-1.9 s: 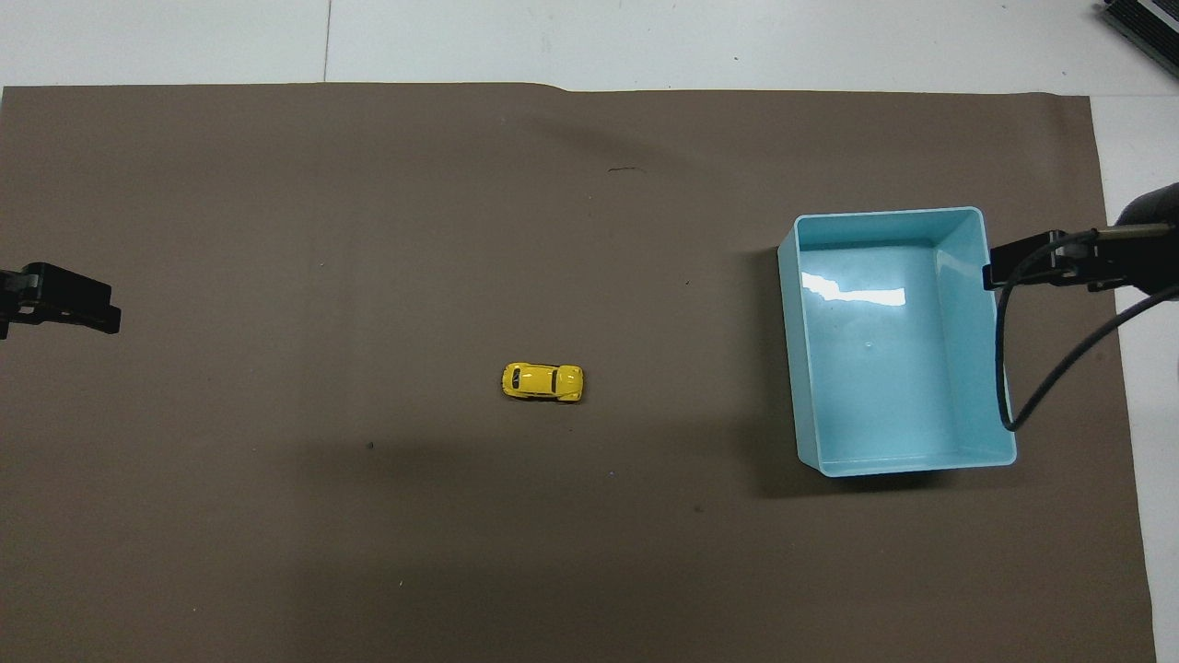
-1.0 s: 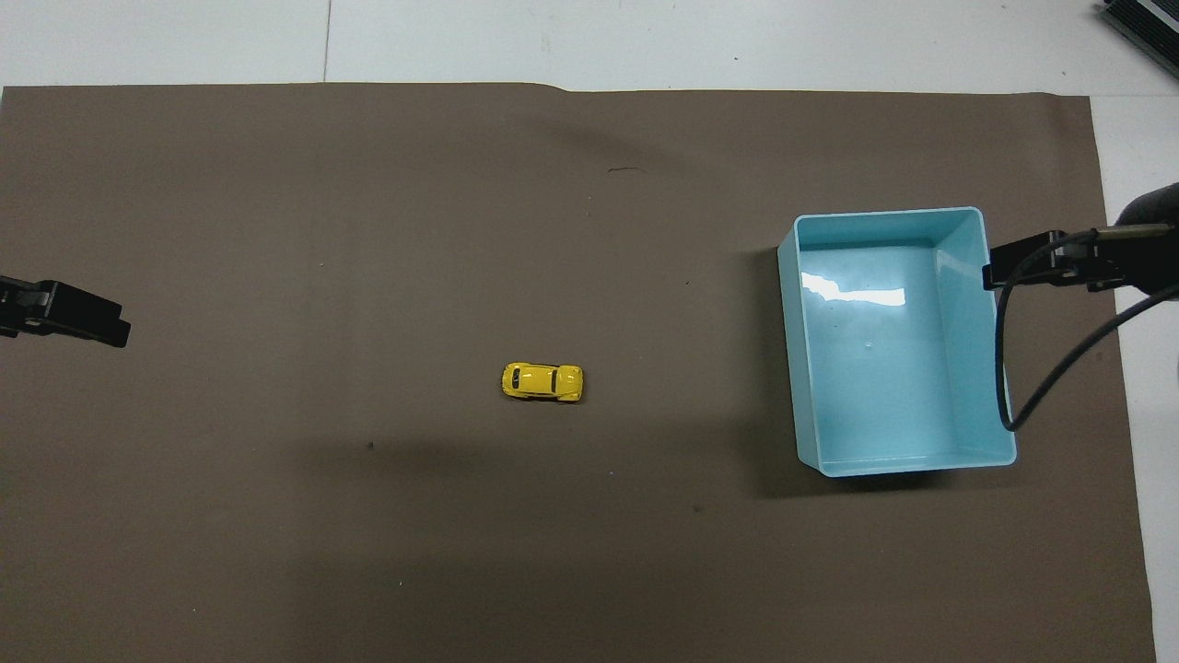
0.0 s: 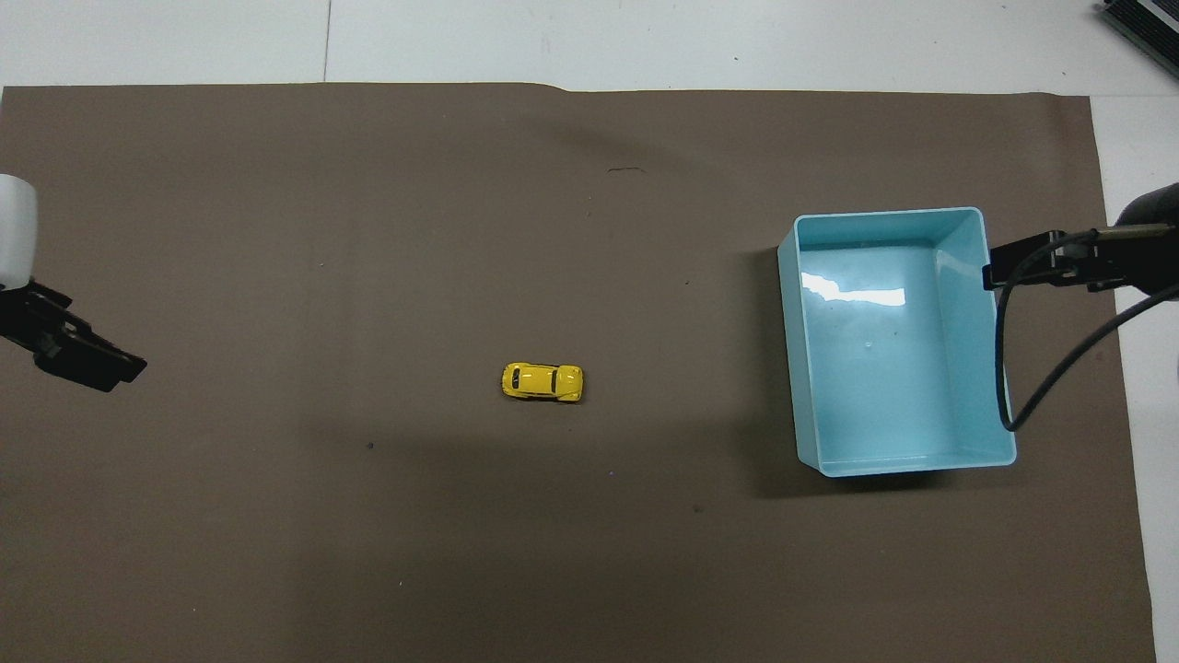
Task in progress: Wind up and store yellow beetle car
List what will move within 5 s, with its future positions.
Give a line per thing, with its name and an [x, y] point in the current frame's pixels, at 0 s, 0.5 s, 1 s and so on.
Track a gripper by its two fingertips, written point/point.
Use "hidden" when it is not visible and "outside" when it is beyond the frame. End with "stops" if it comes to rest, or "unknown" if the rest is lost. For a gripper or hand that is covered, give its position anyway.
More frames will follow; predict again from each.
robot's left gripper: [127, 367]/[54, 310] [202, 399]/[139, 330] [306, 368]/[251, 294] [407, 365]/[368, 288] [506, 370]/[486, 299] [532, 407]/[523, 339] [555, 427]/[548, 363] [550, 419]/[543, 365] [545, 406]/[541, 375] [545, 404]/[542, 374] [536, 398]/[532, 368]

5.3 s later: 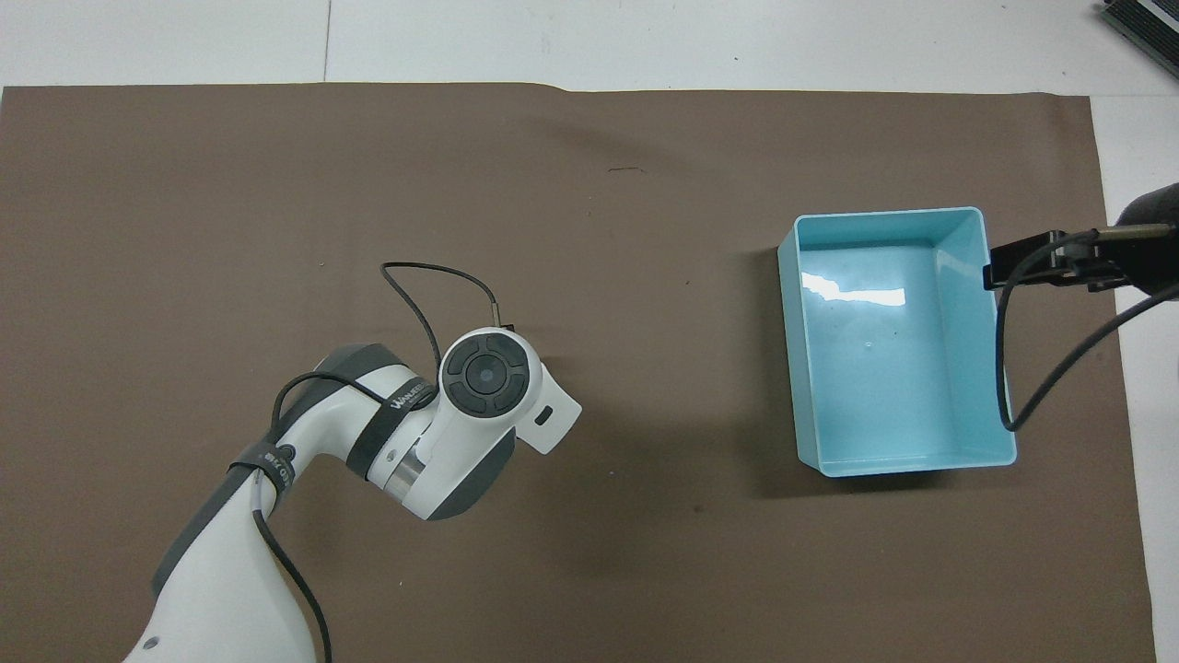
yellow beetle toy car: hidden [461, 374] [430, 371] [483, 368] [565, 363] [733, 346] [748, 348] stops
robot's left gripper: [513, 397]/[510, 366] [468, 391]/[467, 360] [430, 384]/[428, 354] [409, 389]/[404, 331] [368, 363]/[352, 296] [322, 319]/[261, 276] [247, 277]/[165, 269] [179, 279]/[84, 275] [161, 293]/[63, 289] [154, 307]/[55, 304] [148, 307]/[48, 305]
robot's right gripper: [1091, 278]/[992, 277] [1091, 278]/[992, 277] [1091, 278]/[992, 277] [1091, 278]/[992, 277] [1091, 278]/[992, 277] [1091, 278]/[992, 277] [1091, 278]/[992, 277] [1091, 278]/[992, 277] [1086, 279]/[988, 279] [1024, 278]/[939, 320] [884, 273]/[836, 345]

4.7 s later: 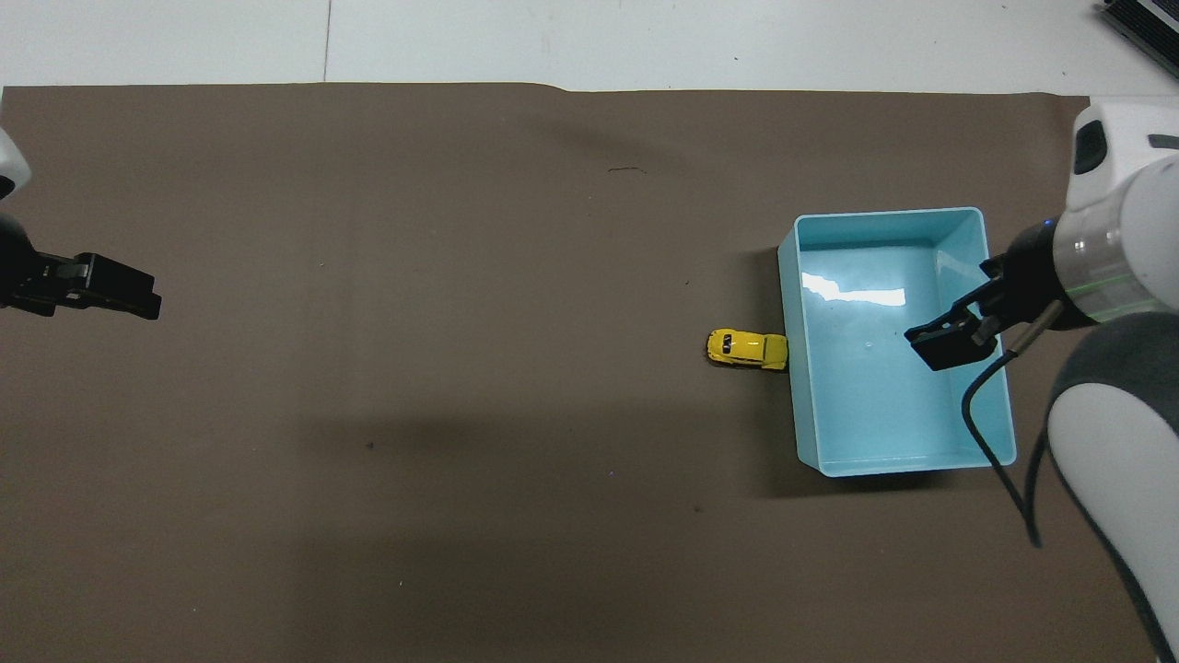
yellow beetle toy car: [748, 348] [748, 348] [748, 348] [748, 348] [748, 348] [748, 348] [732, 332] [707, 324] [749, 328] [841, 340] [900, 349]
robot's right gripper: [987, 273]/[918, 337] [829, 281]/[790, 353] [800, 292]/[784, 365] [771, 303]/[759, 370] [751, 311]/[742, 372] [749, 324]/[744, 366] [737, 316]/[734, 346] [708, 304]/[704, 335] [753, 306]/[749, 340] [848, 315]/[849, 349] [915, 335]/[919, 368]

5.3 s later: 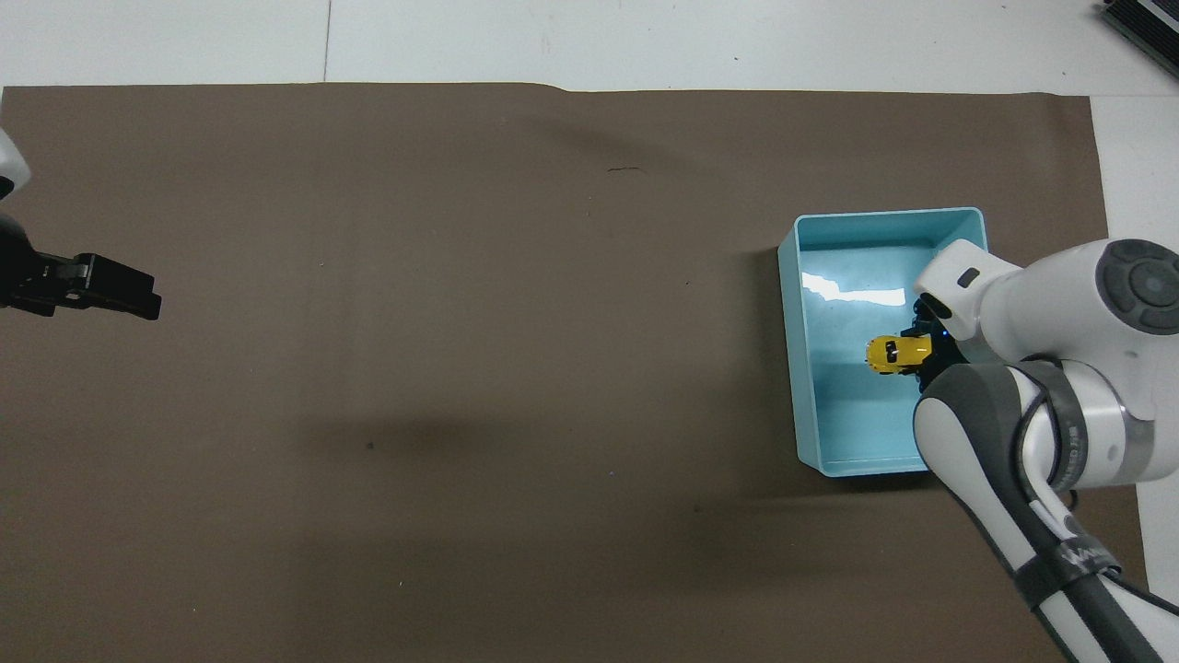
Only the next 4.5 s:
yellow beetle toy car: [910, 354] [904, 355] [889, 360] stops
robot's right gripper: [910, 334]/[912, 367] [903, 337]/[905, 369] [888, 342]/[890, 373] [884, 335]/[885, 382] [893, 306]/[890, 374] [923, 282]/[894, 348] [1010, 292]/[944, 338] [1045, 286]/[958, 305] [1056, 286]/[963, 287] [1068, 286]/[976, 283]

